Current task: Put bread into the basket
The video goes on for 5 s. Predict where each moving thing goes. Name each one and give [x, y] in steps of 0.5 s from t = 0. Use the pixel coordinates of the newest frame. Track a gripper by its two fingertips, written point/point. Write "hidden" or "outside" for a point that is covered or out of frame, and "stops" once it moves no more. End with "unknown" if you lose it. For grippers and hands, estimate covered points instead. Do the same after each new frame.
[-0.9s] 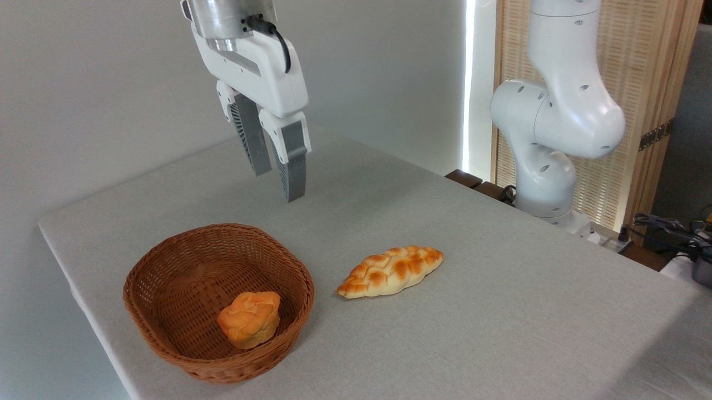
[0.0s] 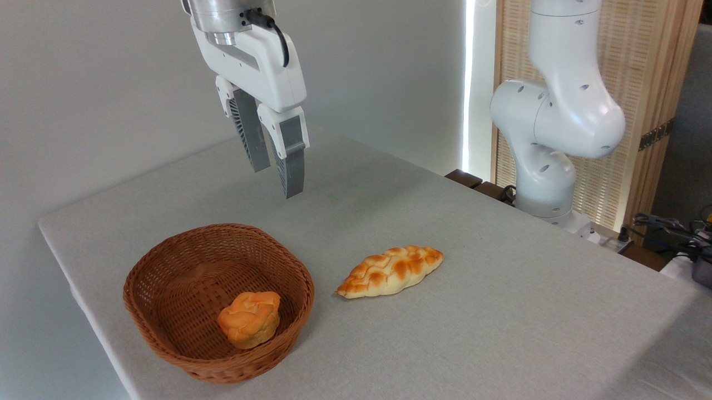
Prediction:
long braided bread: [390, 271] [390, 271] [390, 271] [390, 271] [390, 271] [390, 271] [390, 271] [390, 271] [377, 245] [305, 211] [214, 231]
white robot gripper with gray fingers: [263, 169]/[294, 196] [303, 182]/[335, 207] [341, 205]/[372, 231] [367, 233]/[394, 264] [376, 242]/[401, 274] [383, 254]/[406, 284] [383, 258]/[403, 285] [383, 261]/[398, 283] [369, 232]/[383, 253] [301, 201]/[314, 221] [214, 221]/[228, 240]

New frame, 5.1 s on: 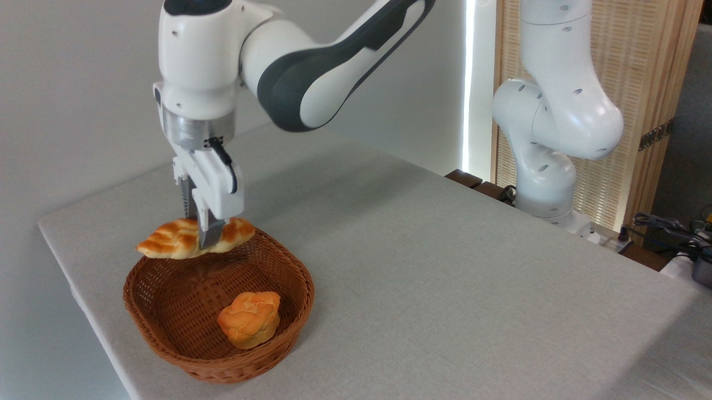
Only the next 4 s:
long braided bread: [196, 238] [189, 251] [190, 259] [196, 275] [201, 291] stops
white robot gripper with gray fingers: [196, 228]/[210, 247] [189, 242]/[204, 260] [186, 244]/[207, 273] [200, 219]/[225, 252] [214, 193]/[243, 230] [249, 188]/[279, 217] [259, 191]/[293, 220] stops

